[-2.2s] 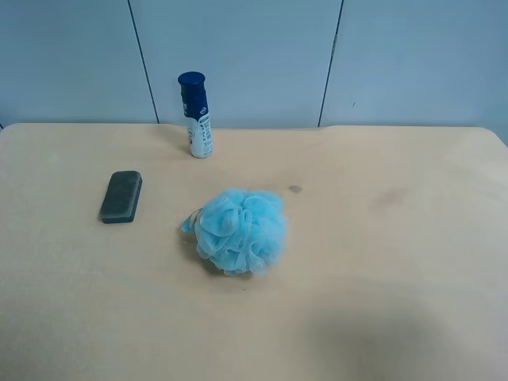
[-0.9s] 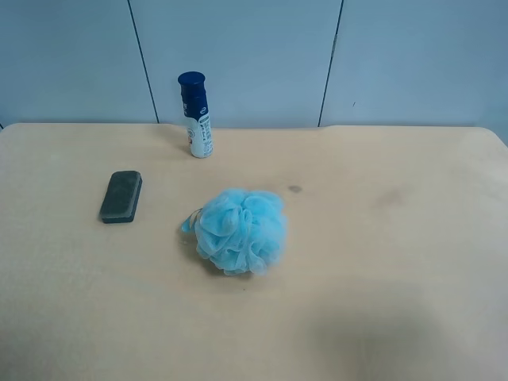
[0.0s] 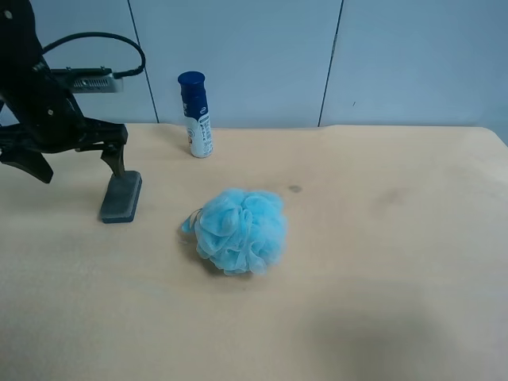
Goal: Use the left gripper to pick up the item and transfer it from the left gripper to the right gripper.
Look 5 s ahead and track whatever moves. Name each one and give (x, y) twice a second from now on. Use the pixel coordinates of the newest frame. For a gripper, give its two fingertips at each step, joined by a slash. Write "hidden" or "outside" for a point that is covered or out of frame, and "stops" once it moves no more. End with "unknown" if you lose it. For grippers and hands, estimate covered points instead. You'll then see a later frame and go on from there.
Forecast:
dark gray and blue board eraser: (121, 196) (121, 196) (121, 196) (121, 195) (121, 192) (115, 183) (106, 168) (117, 166) (149, 178) (161, 179) (164, 176)
left gripper: (48, 182)/(120, 176) (74, 198)/(139, 193) (89, 210)/(149, 205) (96, 213)/(148, 208) (101, 209)/(141, 206) (95, 200)/(128, 202) (82, 187)/(110, 195) (92, 185)/(110, 199) (128, 195)/(132, 213) (141, 197)/(141, 215) (145, 194)/(145, 212)

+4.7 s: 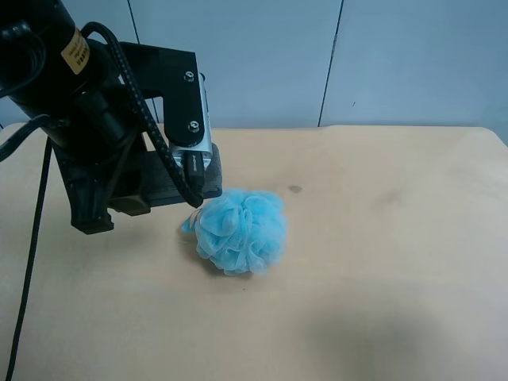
dark gray and blue board eraser: (163, 178) (166, 175) (171, 171) (177, 166) (187, 162) (201, 159) (213, 156) (225, 152) stops
left gripper: (143, 196)/(143, 214) (146, 193)/(146, 211) (151, 190)/(151, 208) (156, 186)/(157, 204) (167, 183)/(168, 200) (180, 179)/(182, 196) (190, 179)/(194, 196) (201, 178)/(206, 195) (170, 163)/(182, 184) (129, 145)/(149, 169) (87, 127)/(116, 155)
right gripper: outside outside (437, 148)/(452, 161) (334, 125)/(352, 157) (274, 116)/(295, 154) (239, 116)/(263, 152) (230, 124)/(250, 152) (222, 133)/(238, 151) (220, 136)/(233, 151) stops

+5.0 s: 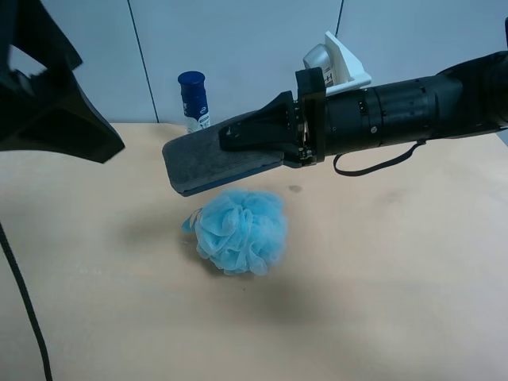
dark gray and blue board eraser: (225, 153) (225, 153) (225, 154) (225, 154) (227, 154) (233, 139) (266, 108) (315, 125) (309, 136) (303, 146) (300, 158)
right gripper: (220, 139)/(229, 151) (220, 139)/(229, 151) (220, 140)/(229, 152) (221, 139)/(230, 152) (221, 139)/(232, 152) (225, 123)/(236, 136) (255, 91)/(268, 103) (305, 114)/(320, 124) (299, 125)/(314, 135) (294, 136)/(309, 145) (289, 140)/(315, 152)

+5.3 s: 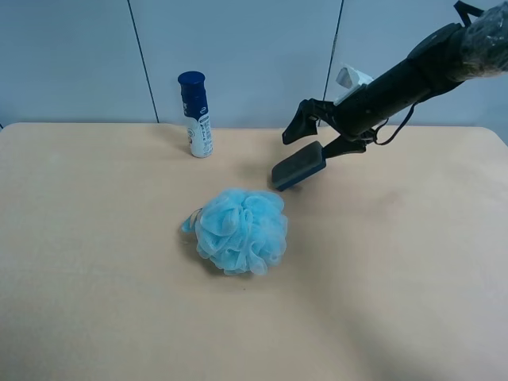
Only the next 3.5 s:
dark gray and blue board eraser: (298, 166) (309, 179) stops
right gripper: (285, 141)/(322, 155) (313, 121)/(363, 130) (379, 100)/(446, 106) (451, 136)/(499, 145) (498, 200)/(506, 218) outside outside outside

